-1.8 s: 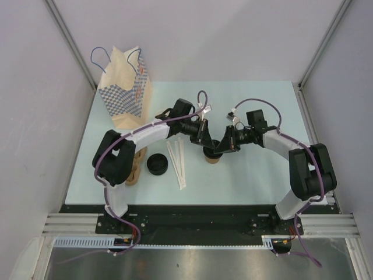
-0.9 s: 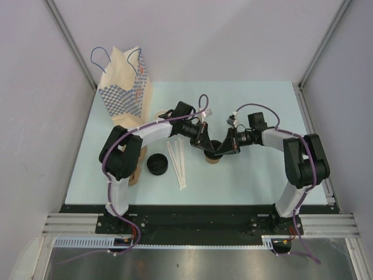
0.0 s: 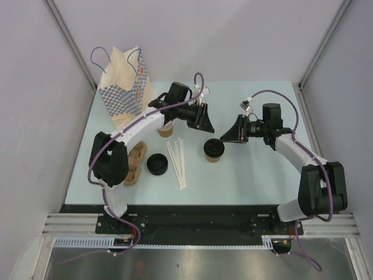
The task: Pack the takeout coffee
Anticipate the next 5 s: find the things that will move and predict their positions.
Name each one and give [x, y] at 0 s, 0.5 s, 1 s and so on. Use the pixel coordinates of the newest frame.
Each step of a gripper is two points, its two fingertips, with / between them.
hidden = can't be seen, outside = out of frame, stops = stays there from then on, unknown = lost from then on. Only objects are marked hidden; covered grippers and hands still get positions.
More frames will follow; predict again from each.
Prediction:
brown coffee cup with black lid: [214, 150] [214, 150] [214, 150] [213, 150] [204, 138] [195, 130] [189, 130] stops
robot's left gripper: [211, 131]/[214, 132] [200, 132]/[205, 135] [205, 138]/[210, 142] [209, 141]/[211, 143] [206, 133]/[206, 133] [188, 120]/[188, 120] [184, 116]/[189, 121] [148, 72]/[164, 79] [111, 73]/[128, 79] [116, 83]/[124, 98] [116, 84]/[121, 98]
robot's right gripper: [220, 139]/[221, 139] [227, 140]/[233, 141] [231, 139]/[238, 142] [233, 139]/[240, 141] [233, 138]/[240, 141] [233, 138]/[240, 141] [233, 138]/[240, 141] [232, 136]/[240, 139] [235, 134]/[243, 137] stops

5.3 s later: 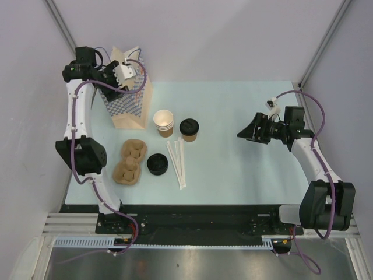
blue checkered paper bag: [126, 91] [126, 88] [130, 78] [162, 82] [226, 111] [244, 123] [245, 117] [251, 127] stops
robot's left gripper: [117, 81]/[122, 96] [119, 86]/[122, 98] [116, 71]/[116, 71] [144, 30]/[144, 30] [217, 78]/[217, 78] [233, 104]/[233, 104] [239, 137]/[239, 137] [250, 127]/[252, 143] [213, 79]/[224, 97] [114, 134]/[127, 136] [127, 155]/[133, 157]
robot's right gripper: [238, 135]/[247, 138] [239, 134]/[247, 137] [239, 134]/[248, 137] [244, 132]/[252, 136] [266, 127]/[275, 133] [270, 133]/[279, 139] [281, 131]/[290, 138] [285, 132]/[294, 139] [287, 125]/[298, 132] [285, 128]/[298, 135] [283, 130]/[297, 137]

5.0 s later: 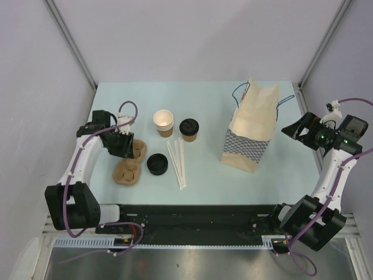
brown pulp cup carrier: [129, 162] [129, 162] [129, 162] [130, 161] [129, 159] [124, 154] [117, 139] [120, 117] [129, 112] [133, 113] [133, 114]
robot's left gripper: [127, 155]/[133, 157] [133, 155]/[139, 156] [137, 157]/[140, 159] [139, 158]/[139, 159] [136, 153]/[136, 153] [130, 149]/[130, 149] [122, 128]/[122, 128] [128, 106]/[128, 106] [134, 105]/[134, 105] [123, 99]/[136, 101] [109, 89]/[120, 92]

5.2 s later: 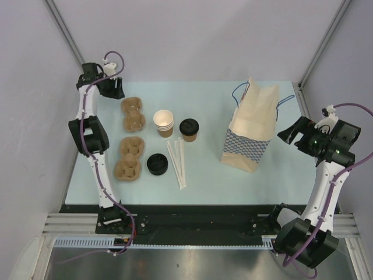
brown pulp cup carrier: [133, 114] [133, 114] [134, 114] [134, 115] [130, 117] [127, 118] [124, 103] [121, 84] [136, 75] [148, 74] [157, 74]
robot's left gripper: [115, 94]/[124, 96] [120, 101]/[127, 103] [123, 100]/[128, 102] [126, 102]/[126, 102] [114, 108]/[114, 108] [111, 111]/[115, 112] [114, 109]/[114, 109] [102, 73]/[102, 73] [118, 57]/[118, 57] [126, 55]/[126, 55] [132, 59]/[132, 59]
robot's right gripper: [279, 134]/[295, 142] [281, 136]/[297, 145] [283, 138]/[299, 147] [282, 138]/[298, 148] [282, 138]/[297, 148] [281, 137]/[297, 147] [289, 124]/[306, 131] [310, 90]/[329, 94] [298, 62]/[316, 57] [270, 72]/[282, 57] [260, 92]/[267, 78]

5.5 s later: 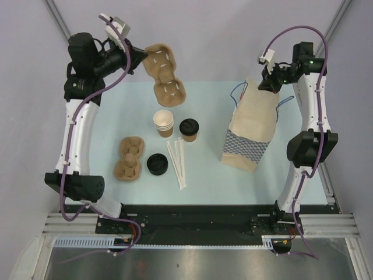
blue checkered paper bag: [251, 127] [250, 129] [248, 132] [248, 133] [246, 135] [232, 141] [225, 142] [221, 138] [219, 138] [218, 138] [216, 139]
brown pulp cup carrier: [165, 75] [208, 91] [240, 107] [248, 125] [240, 146] [230, 154] [229, 152] [224, 144] [223, 141] stops
robot's left gripper: [148, 53]/[148, 53] [194, 62]/[194, 62] [229, 70]/[229, 70] [245, 100]/[245, 100] [239, 125]/[239, 125] [230, 128]/[230, 128] [231, 124]/[231, 124] [228, 119]/[228, 119] [229, 114]/[229, 114] [227, 118]/[227, 118] [225, 125]/[225, 125]
robot's right gripper: [259, 88]/[259, 88] [255, 92]/[255, 92] [246, 97]/[246, 97] [245, 96]/[245, 96] [246, 96]/[246, 96] [243, 101]/[243, 101] [236, 107]/[236, 107] [235, 103]/[235, 103] stops

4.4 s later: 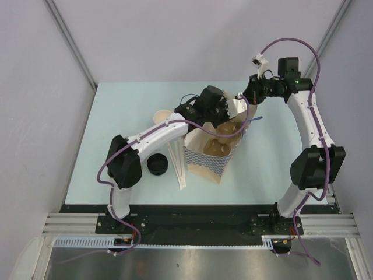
blue checkered paper bag: [218, 138] [217, 139] [215, 139] [213, 139] [214, 139] [218, 138] [215, 136] [216, 136] [220, 136] [232, 134] [237, 135]
brown pulp cup carrier: [224, 140] [221, 141] [221, 140] [220, 140] [222, 139] [223, 139] [221, 138] [221, 138] [223, 140] [233, 141] [238, 142]
robot's left gripper: [227, 117]/[227, 117] [225, 125]/[225, 125] [224, 117]/[227, 124] [229, 103]/[234, 116] [207, 77]/[220, 98] [187, 86]/[202, 102] [180, 90]/[196, 103] [178, 98]/[193, 111] [166, 94]/[183, 104] [173, 106]/[187, 117] [182, 112]/[195, 122]
robot's right gripper: [237, 101]/[237, 101] [236, 100]/[236, 100] [237, 101]/[237, 101] [237, 101]/[237, 101] [239, 103]/[239, 103] [241, 101]/[241, 101] [237, 100]/[243, 92] [240, 99]/[240, 99] [243, 103]/[243, 103] [264, 104]/[264, 104] [269, 108]/[269, 108]

